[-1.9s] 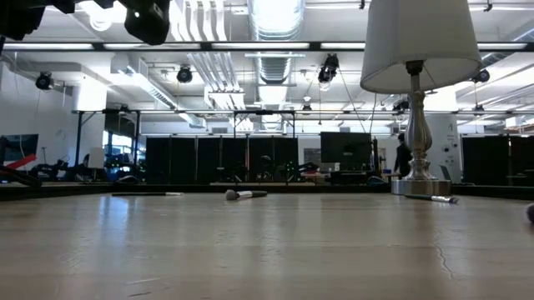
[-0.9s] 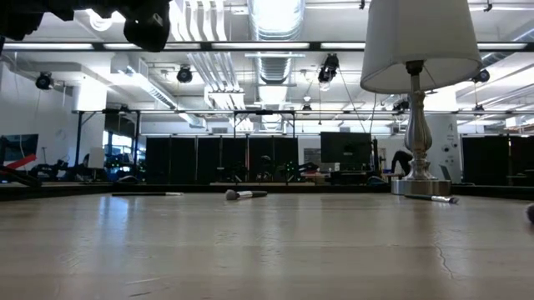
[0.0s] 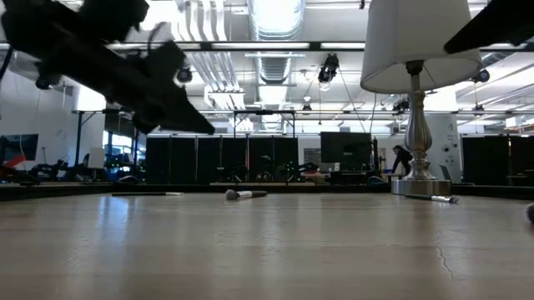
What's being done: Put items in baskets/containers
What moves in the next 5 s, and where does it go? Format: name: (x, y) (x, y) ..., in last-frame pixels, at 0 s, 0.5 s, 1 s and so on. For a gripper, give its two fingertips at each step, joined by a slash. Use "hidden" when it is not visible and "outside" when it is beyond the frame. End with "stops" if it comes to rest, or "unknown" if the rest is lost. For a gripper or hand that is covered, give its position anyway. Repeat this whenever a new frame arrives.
thick makeup brush: (246, 195) (247, 194) (247, 193) (248, 193) (249, 194) (247, 185) (242, 169) (237, 156) (231, 156) (224, 156) (219, 156)
robot's left gripper: (210, 124)/(210, 124) (222, 159)/(226, 158) (228, 187)/(234, 188) (229, 170)/(235, 170) (231, 181)/(236, 182) (234, 191)/(239, 192) (225, 187)/(225, 187) (220, 138)/(220, 138) (214, 119)/(214, 119) (204, 130)/(204, 130) (191, 147)/(191, 147)
robot's right gripper: (447, 51)/(447, 51) (385, 68)/(385, 68) (376, 66)/(376, 66) (376, 66)/(376, 66) (376, 65)/(376, 65) (376, 65)/(376, 65) (376, 65)/(376, 65) (377, 66)/(377, 66) (376, 67)/(376, 67) (377, 67)/(377, 68) (356, 97)/(356, 97)

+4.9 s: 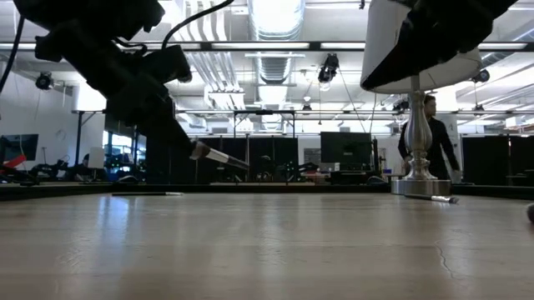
thick makeup brush: (219, 157) (222, 155) (227, 148) (235, 137) (242, 127) (247, 128) (259, 126) (335, 85) (475, 33) hidden hidden
robot's left gripper: (191, 147)/(191, 147) (186, 147)/(186, 147) (190, 136)/(190, 136) (193, 131)/(193, 131) (199, 119)/(199, 119) (201, 114)/(201, 114) (208, 105)/(208, 104) (191, 63)/(188, 59) (168, 63)/(165, 60) (168, 70)/(164, 66) (168, 72)/(164, 68)
robot's right gripper: (365, 88)/(365, 88) (333, 103)/(333, 103) (324, 77)/(324, 77) (291, 77)/(291, 80) (247, 111)/(248, 101) (230, 128)/(232, 118) (238, 124)/(239, 122) (306, 67)/(306, 67) outside outside outside

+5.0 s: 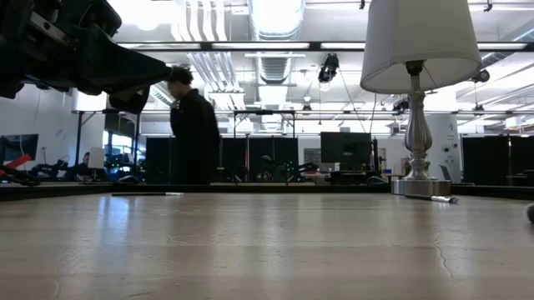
thin black makeup brush: (148, 194) (148, 194) (148, 194) (148, 194) (148, 194) (147, 194) (147, 194) (144, 194) (138, 195) (148, 191) (162, 187)
robot's left gripper: (168, 72)/(164, 68) (168, 72)/(164, 68) (169, 85)/(165, 82) (178, 128)/(176, 127) (179, 159)/(179, 159) (170, 171)/(172, 171) (182, 184)/(183, 185) (171, 176)/(172, 176) (167, 183)/(168, 184) (164, 189)/(165, 189) (191, 177)/(191, 177)
robot's right gripper: outside outside outside (426, 68)/(426, 68) (370, 97)/(370, 97) (372, 110)/(372, 110) stops

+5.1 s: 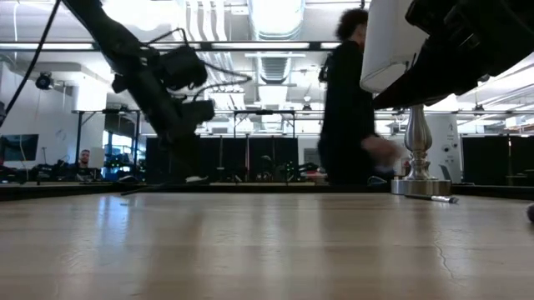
thin black makeup brush: (164, 186) (212, 112) (212, 60) (211, 56) (214, 55) (272, 42) (474, 12) hidden hidden hidden hidden
robot's left gripper: (200, 168)/(200, 168) (229, 84)/(229, 84) (226, 9)/(226, 9) (224, 0)/(224, 0) outside (218, 11)/(216, 4) outside outside (196, 7)/outside (196, 8)/(191, 1) (196, 13)/(190, 6)
robot's right gripper: (372, 107)/(372, 107) (347, 71)/(347, 71) (250, 49)/(255, 57) (213, 22)/(221, 35) (207, 29)/(208, 30) (227, 23)/(228, 24) outside outside (508, 5)/(507, 6) (523, 29)/(522, 29) outside

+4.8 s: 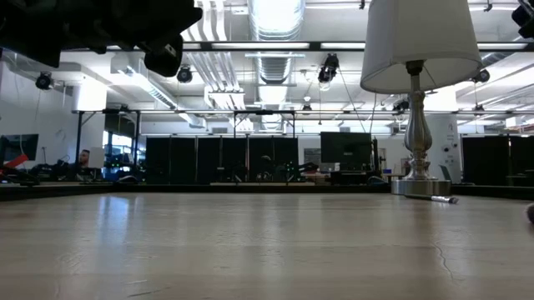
robot's left gripper: (196, 12)/(190, 5) (196, 13)/(190, 7) (196, 13)/(190, 6) (199, 21)/(195, 15) (206, 35)/(206, 35) (195, 66)/(195, 66) (189, 64)/(189, 64) (127, 95)/(127, 95) (5, 137)/outside outside outside
robot's right gripper: outside outside outside outside (495, 9)/(495, 10) (486, 5)/(485, 5) outside (370, 46)/(369, 46) (345, 69)/(345, 69) (335, 76)/(335, 76) (335, 76)/(335, 76)

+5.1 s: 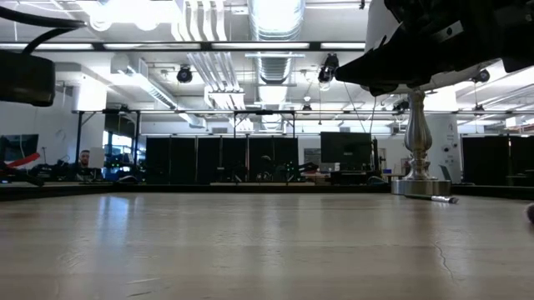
thin black makeup brush: hidden hidden hidden hidden hidden hidden (88, 213) (168, 187) (207, 207) (207, 210) (207, 212)
robot's left gripper: outside outside outside outside outside outside (165, 202)/(165, 202) (239, 162)/(239, 162) (278, 68)/(278, 68) (246, 162)/(246, 161) (273, 208)/(273, 210)
robot's right gripper: (335, 76)/(335, 76) (335, 76)/(335, 76) (335, 77)/(335, 77) (337, 80)/(336, 81) (337, 82)/(337, 82) (337, 82)/(337, 82) (337, 83)/(337, 83) (341, 90)/(341, 90) (324, 90)/(324, 90) (317, 105)/(317, 105) (328, 106)/(328, 106)

